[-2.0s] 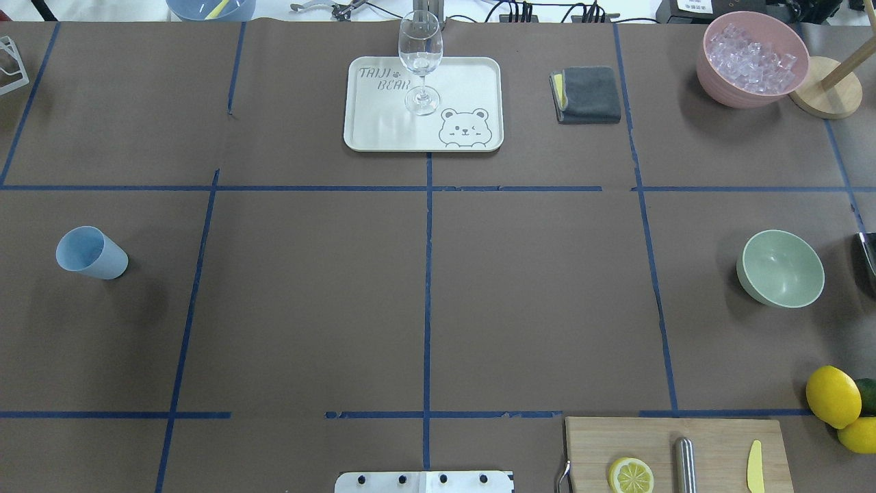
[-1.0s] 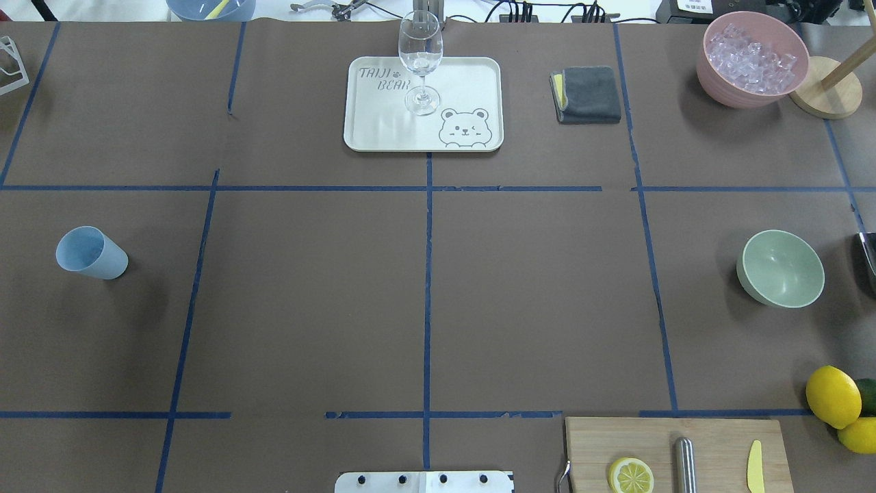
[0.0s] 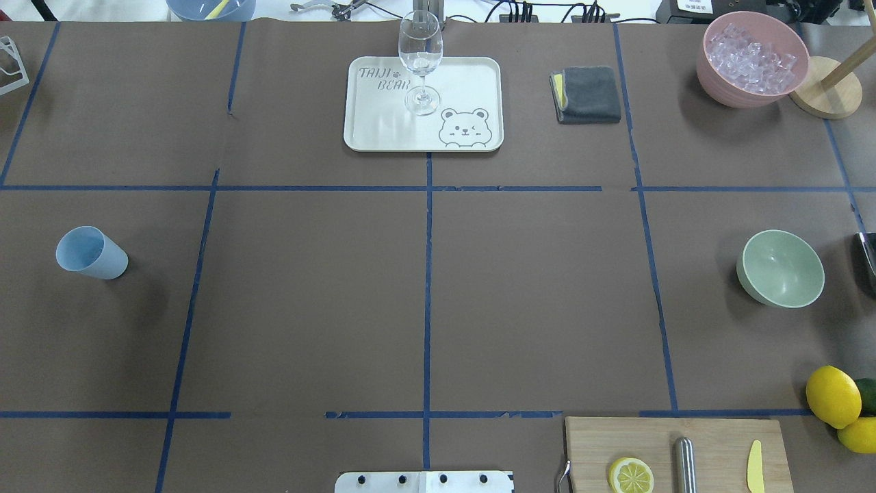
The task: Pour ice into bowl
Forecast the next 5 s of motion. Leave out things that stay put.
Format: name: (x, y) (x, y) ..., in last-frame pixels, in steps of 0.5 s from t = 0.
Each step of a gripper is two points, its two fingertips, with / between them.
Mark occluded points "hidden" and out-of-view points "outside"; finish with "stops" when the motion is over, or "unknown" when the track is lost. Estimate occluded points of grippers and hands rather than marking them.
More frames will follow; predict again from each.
green bowl: (780, 268) (780, 268) (780, 268) (769, 261) (744, 243) (719, 226) (664, 208) (553, 214) (348, 256) (346, 276) (348, 279)
robot's left gripper: outside outside outside outside outside outside outside outside outside outside/(15, 175) outside/(45, 194)
robot's right gripper: outside (861, 237)/outside (818, 267)/(858, 262) (801, 270)/(841, 267) (794, 266)/(813, 265) (785, 250)/(787, 250) (688, 217)/(690, 218) (512, 242)/(515, 243) (390, 271)/(392, 272) (384, 290)/(388, 292) (376, 254)/(411, 270)

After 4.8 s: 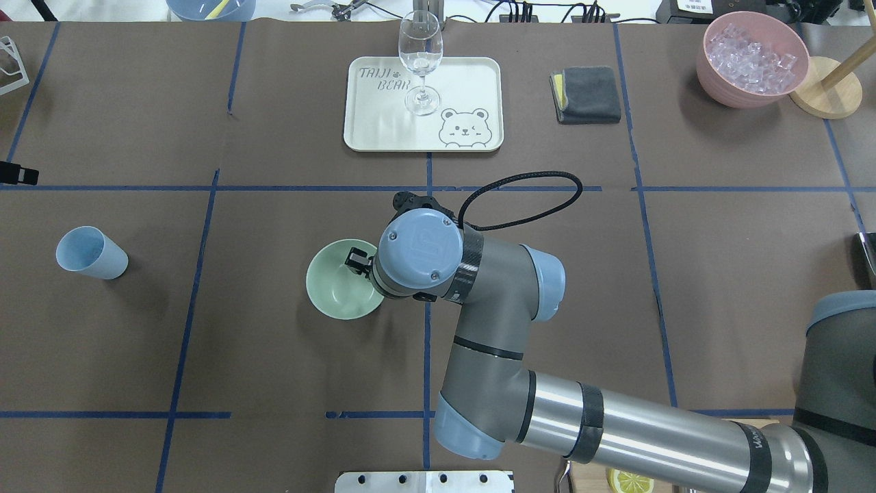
robot's left gripper: outside/(36, 181) outside/(48, 219) (16, 251)/(70, 249) (24, 262)/(80, 262) (23, 272)/(81, 275) (50, 277)/(104, 278) (75, 277)/(127, 278) (75, 274)/(125, 275) (79, 258)/(130, 258) (73, 249)/(124, 248) (79, 242)/(131, 241)
robot's right gripper: (376, 275)/(399, 285) (420, 218)/(469, 244) (463, 199)/(512, 225) (471, 199)/(520, 224) (477, 195)/(525, 220) (480, 193)/(528, 219) (483, 191)/(532, 217) (484, 192)/(532, 218) (486, 193)/(534, 218) stops

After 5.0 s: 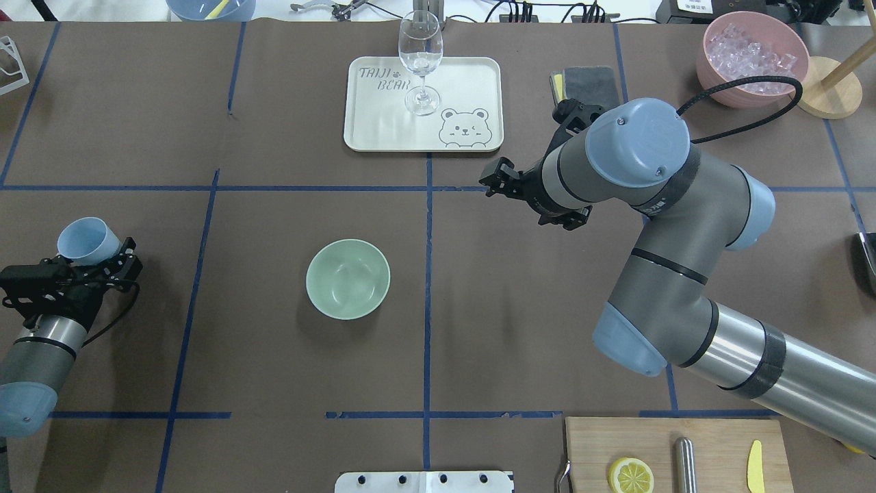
light blue cup: (92, 244) (96, 236) (105, 218) (133, 205) (198, 208) (255, 226) (287, 247) (304, 255) (309, 256) (305, 262) (300, 261)
clear ice cubes: hidden hidden hidden hidden hidden (255, 230) (281, 248) hidden (343, 265) (351, 281) (352, 284)
robot's left gripper: (79, 242)/(130, 241) (88, 228)/(126, 227) (92, 211)/(131, 214) (125, 196)/(165, 204) (200, 194)/(240, 208) (242, 202)/(277, 228) (279, 222)/(297, 254) (304, 224)/(308, 257) (314, 227)/(310, 258) (310, 233)/(302, 261) (306, 231)/(295, 257)
robot's right gripper: (491, 192)/(539, 217) (490, 191)/(538, 216) (488, 190)/(537, 216) (491, 186)/(539, 212) (505, 185)/(552, 211) (518, 179)/(565, 206) (519, 180)/(567, 206) (518, 179)/(566, 205) (519, 175)/(566, 202) (526, 176)/(574, 203) (528, 176)/(576, 203)

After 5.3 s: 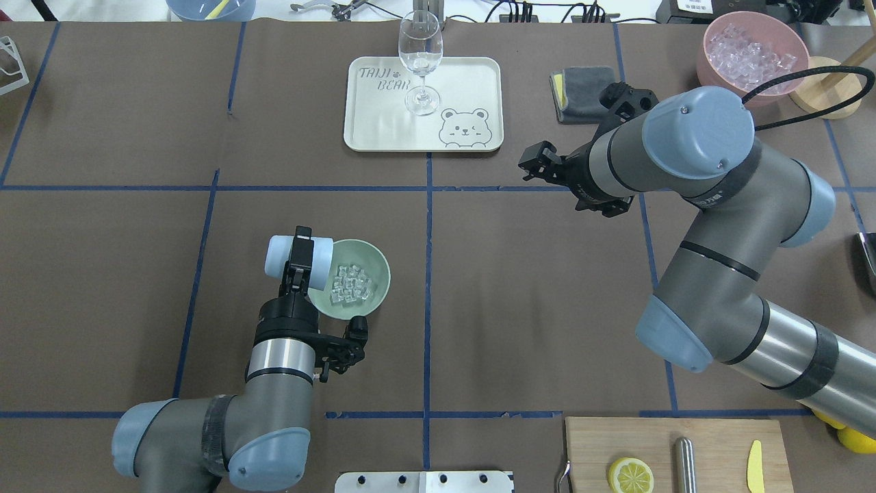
light blue cup: (298, 260) (290, 261) (273, 262) (225, 261) (162, 259) (121, 261) (108, 266) (95, 271) (89, 273) (84, 275) (84, 279)
robot's left gripper: (302, 229)/(295, 256) (279, 235)/(293, 263) (249, 248)/(285, 268) (223, 252)/(266, 258) (146, 253)/(188, 255) (101, 251)/(143, 249) (87, 259)/(127, 256) (86, 265)/(123, 261) (80, 265)/(118, 261) (61, 269)/(115, 264) (60, 275)/(114, 270)

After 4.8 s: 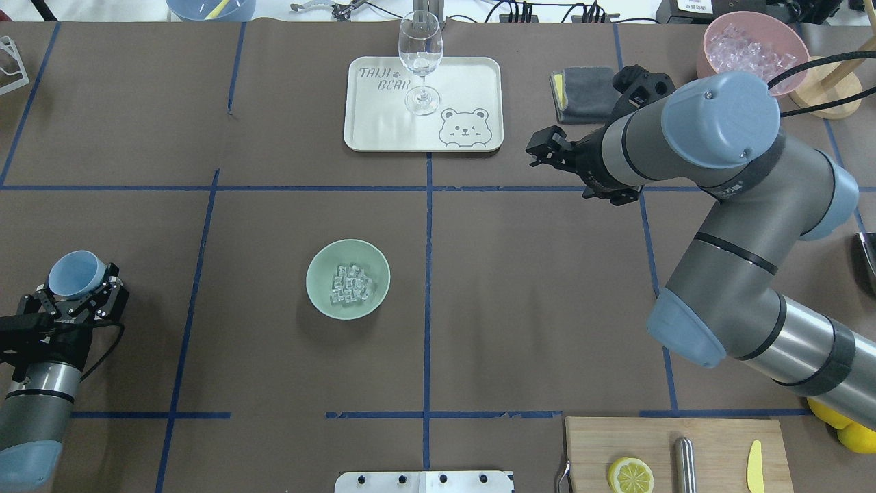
green bowl: (348, 279) (348, 279) (348, 279) (348, 279) (348, 279) (348, 279) (348, 279) (348, 279) (348, 279) (344, 276) (378, 266)
clear ice cubes: (350, 285) (350, 285) (350, 285) (350, 285) (350, 285) (350, 285) (350, 285) (350, 285) (350, 285) (345, 283) (375, 275)
robot's left gripper: (59, 272)/(113, 266) (70, 287)/(125, 286) (70, 300)/(124, 304) (65, 313)/(119, 323) (29, 315)/(80, 339) outside/(3, 312) outside outside stops
robot's right gripper: (535, 161)/(584, 190) (536, 160)/(584, 188) (534, 162)/(582, 191) (531, 166)/(580, 195) (534, 165)/(582, 194) (516, 178)/(565, 205) (449, 223)/(497, 250) (391, 258)/(438, 282) (370, 280)/(416, 300) (377, 286)/(393, 292) (393, 275)/(396, 276)

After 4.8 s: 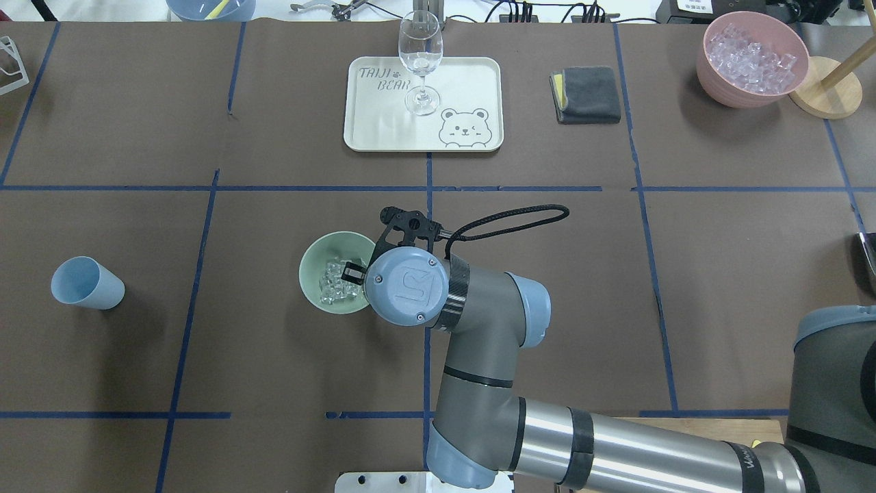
green bowl: (341, 273) (453, 254) (571, 244) (687, 252) (707, 261) (716, 271) stops
clear ice cubes: (339, 281) (448, 263) (562, 253) (673, 261) (691, 268) (698, 277) stops
robot's right gripper: (382, 283)/(385, 284) (462, 254)/(465, 255) (607, 252)/(610, 253) (720, 257)/(723, 258) (740, 264)/(743, 264) (733, 266)/(754, 271) (770, 224)/(812, 240) (848, 193)/outside outside outside outside

